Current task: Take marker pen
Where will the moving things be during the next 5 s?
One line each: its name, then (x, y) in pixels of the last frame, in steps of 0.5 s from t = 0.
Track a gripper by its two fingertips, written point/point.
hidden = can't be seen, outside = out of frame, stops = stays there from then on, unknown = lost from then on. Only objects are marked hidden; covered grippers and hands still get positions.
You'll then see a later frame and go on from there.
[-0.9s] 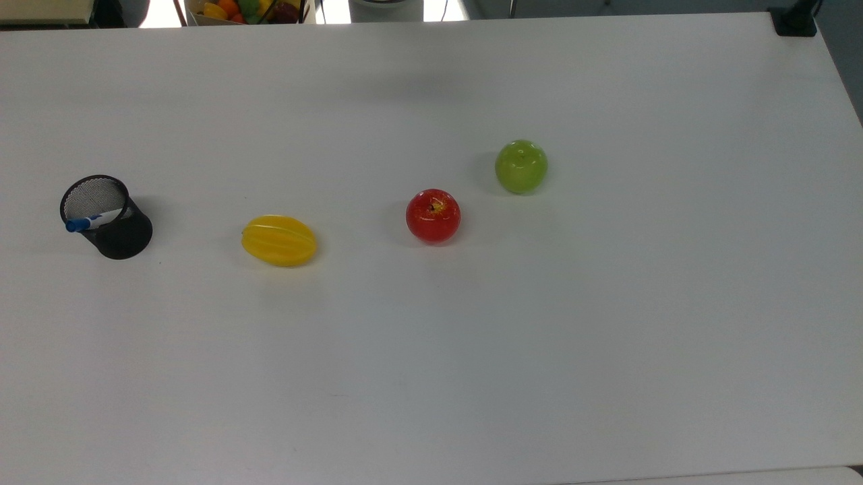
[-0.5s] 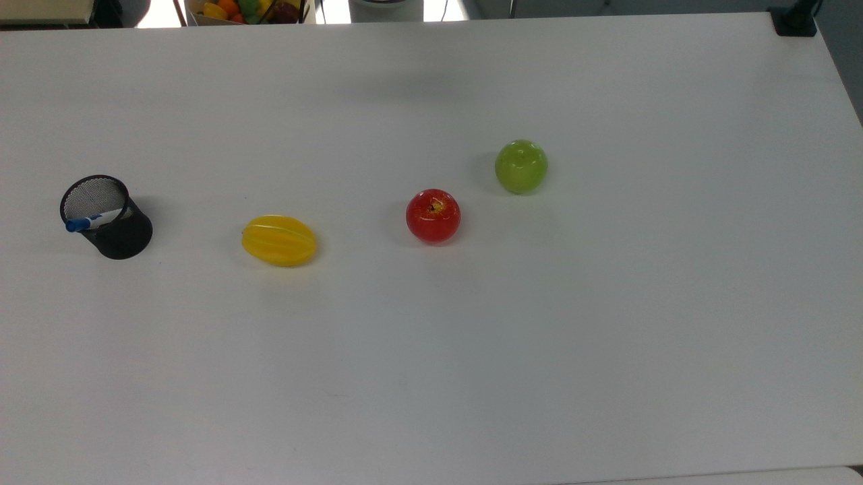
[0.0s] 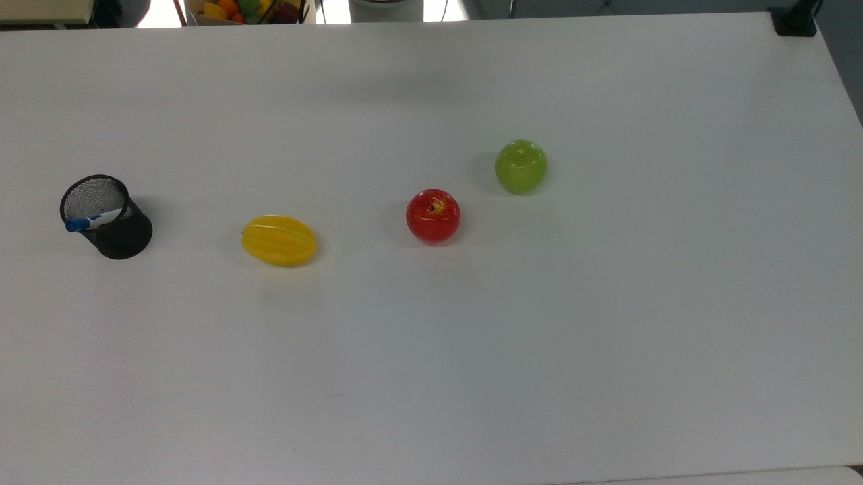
white marker with blue cap: (98, 220) (98, 220) (98, 220) (98, 220) (98, 220) (98, 220) (98, 220) (98, 220) (98, 220) (96, 220) (80, 214)
gripper: outside (192, 37)/(261, 45) (141, 103)/(206, 117) (103, 178)/(163, 196) (80, 215)/(129, 235) (48, 209)/(88, 227) (56, 217)/(91, 231) (66, 226)/(97, 237) (62, 239)/(84, 247) (66, 242)/(75, 245) (53, 238)/(63, 242)

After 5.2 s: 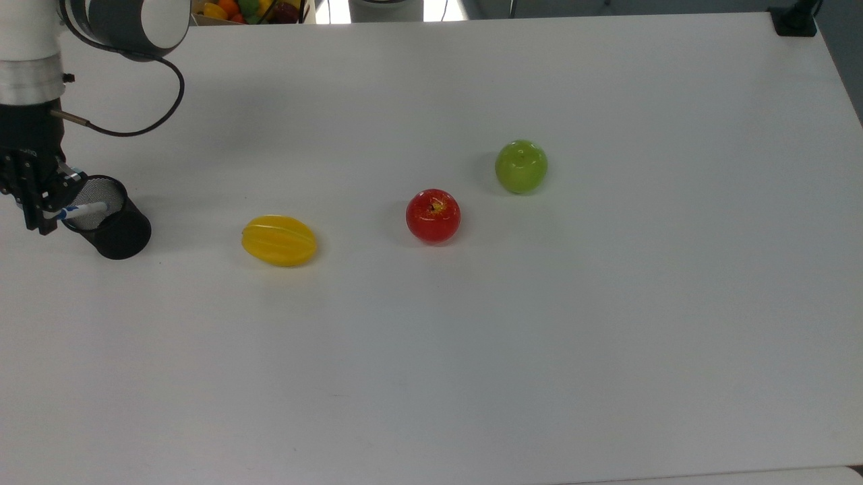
white marker with blue cap: (73, 212) (63, 181) (123, 137) (175, 124) hidden hidden hidden hidden hidden hidden (452, 163)
gripper: (37, 230)/(46, 234) (17, 197)/(28, 200) (77, 158)/(87, 161) (226, 149)/(236, 149) (349, 134)/(359, 132) (420, 150)/(430, 148) (441, 185)/(450, 186) (449, 190)/(458, 192) (441, 190)/(469, 194) (430, 190)/(466, 196) (396, 153)/(456, 162)

